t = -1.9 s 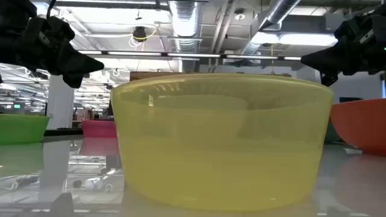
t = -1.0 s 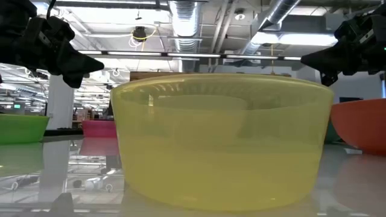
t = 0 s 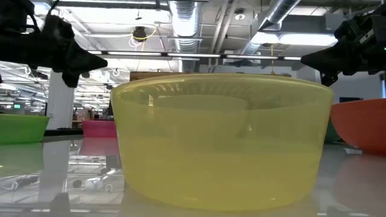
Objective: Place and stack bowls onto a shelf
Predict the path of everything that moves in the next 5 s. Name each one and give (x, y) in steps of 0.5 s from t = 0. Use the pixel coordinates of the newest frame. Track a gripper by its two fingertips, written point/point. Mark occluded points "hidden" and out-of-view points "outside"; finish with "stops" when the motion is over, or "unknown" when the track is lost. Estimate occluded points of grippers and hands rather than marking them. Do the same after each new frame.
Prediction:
robot's left gripper: (107, 66)/(107, 66) (105, 70)/(105, 70) (112, 37)/(112, 37) (122, 34)/(122, 33) (135, 56)/(139, 49) (152, 49)/(156, 41) (158, 54)/(162, 45) stops
robot's right gripper: (302, 63)/(301, 64) (302, 63)/(301, 64) (300, 32)/(299, 34) (316, 56)/(318, 56) (303, 70)/(307, 71) (313, 78)/(327, 79) (329, 90)/(345, 89) (345, 123)/(361, 121) (344, 126)/(352, 125) (345, 125)/(349, 125) (342, 124)/(346, 123)

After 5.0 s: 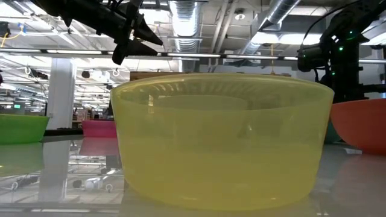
teal bowl: (320, 130) (288, 99) (257, 67) (248, 62) (245, 64) stops
white bowl: (201, 121) (201, 121) (201, 121) (201, 121) (201, 121) (197, 118) (207, 89) (216, 59) (226, 29) (238, 31) (242, 53)
robot's left gripper: (158, 52)/(162, 44) (166, 41)/(170, 35) (168, 43)/(172, 38) (164, 51)/(168, 44) (165, 79)/(169, 72) (167, 125)/(172, 122) (188, 101)/(188, 101) (210, 19)/(210, 19) (210, 29)/(210, 29) (225, 44)/(225, 44) (226, 51)/(228, 50)
robot's right gripper: (342, 124)/(346, 123) (319, 67)/(320, 67) (271, 60)/(271, 60) (261, 65)/(264, 66) (265, 36)/(276, 40) (281, 25)/(291, 30) (290, 20)/(298, 24) (309, 9)/(316, 14) (304, 11)/(312, 16) (306, 16)/(314, 20) (306, 17)/(314, 20)

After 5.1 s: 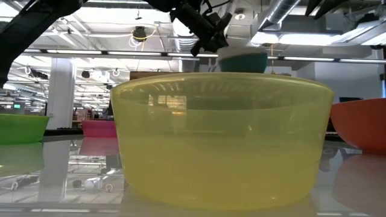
orange bowl: (380, 127) (380, 127) (380, 127) (376, 118) (353, 77) (331, 35) (305, 8) (262, 37) (246, 50) (247, 56) (247, 55)
robot's left gripper: (226, 53)/(229, 51) (220, 43)/(225, 38) (212, 26)/(216, 22) (195, 21)/(199, 16) (174, 27)/(178, 22) (165, 23)/(167, 21) (166, 33)/(167, 32) (162, 38)/(163, 37) (152, 48)/(153, 47) (157, 42)/(159, 41) (157, 42)/(158, 41)
robot's right gripper: (306, 17)/(314, 20) (314, 32)/(323, 34) (343, 83)/(349, 85) (367, 111)/(369, 113) (367, 127)/(367, 127) (351, 88)/(351, 88) (284, 6)/(284, 7) (252, 44)/(253, 44) (257, 53)/(258, 54) (253, 49)/(260, 53) (247, 51)/(254, 54)

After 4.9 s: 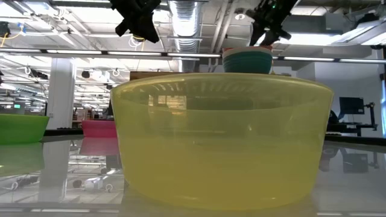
blue-gray bowl: hidden hidden hidden hidden hidden hidden (321, 88) (284, 60) (247, 33) (234, 9) (244, 15)
robot's left gripper: (157, 42)/(158, 41) (156, 43)/(157, 42) (164, 35)/(165, 34) (171, 28)/(173, 26) (200, 41)/(204, 34) (209, 29)/(213, 20) (223, 25)/(228, 12) (221, 33)/(224, 22) (219, 38)/(219, 38) (225, 9)/(225, 9) (227, 18)/(227, 18)
robot's right gripper: (249, 46)/(256, 50) (249, 43)/(255, 47) (275, 37)/(281, 42) (321, 54)/(325, 61) outside outside (326, 87)/(327, 87) (264, 47)/(264, 47) (255, 30)/(258, 32) outside outside

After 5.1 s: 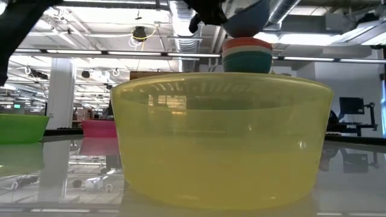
blue-gray bowl: (247, 19) (248, 41) (247, 47) stops
translucent yellow bowl: (221, 140) (221, 140) (221, 140) (221, 140) (221, 140) (221, 140) (221, 140) (221, 140) (206, 138) (192, 128) (215, 108)
robot's left gripper: (229, 25)/(229, 25) (232, 39)/(232, 39) (225, 41)/(233, 35) (200, 10)/(208, 5) (175, 21)/(181, 17) (185, 47)/(191, 31) (180, 63)/(183, 47) (225, 79)/(233, 51) (194, 135)/(199, 130) (192, 131)/(192, 131) (208, 127)/(208, 127)
robot's right gripper: outside outside outside outside/(275, 0) (262, 30)/(267, 38) (265, 33)/(271, 40) (266, 20)/(275, 32) (328, 12)/(334, 25) outside/(376, 10) (361, 4)/(357, 21) (295, 33)/(298, 52)

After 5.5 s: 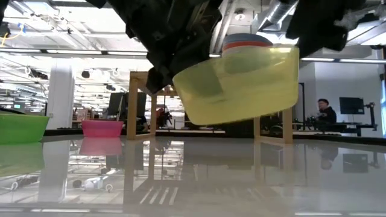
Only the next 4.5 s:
translucent yellow bowl: (239, 86) (227, 132) (221, 134) (220, 136) (221, 136) (222, 115) (224, 83) (226, 51) (211, 31) (198, 17)
robot's left gripper: (221, 103)/(221, 103) (202, 90)/(208, 84) (184, 38)/(190, 29) (174, 26)/(179, 17) outside outside outside outside outside outside
robot's right gripper: (287, 48)/(291, 66) (273, 96)/(279, 107) (245, 85)/(250, 98) (228, 100)/(231, 112) (235, 124)/(235, 131) (235, 130)/(236, 132) (235, 129)/(235, 129) (221, 73)/(221, 74) (211, 46)/(211, 46) (205, 30)/(206, 31)

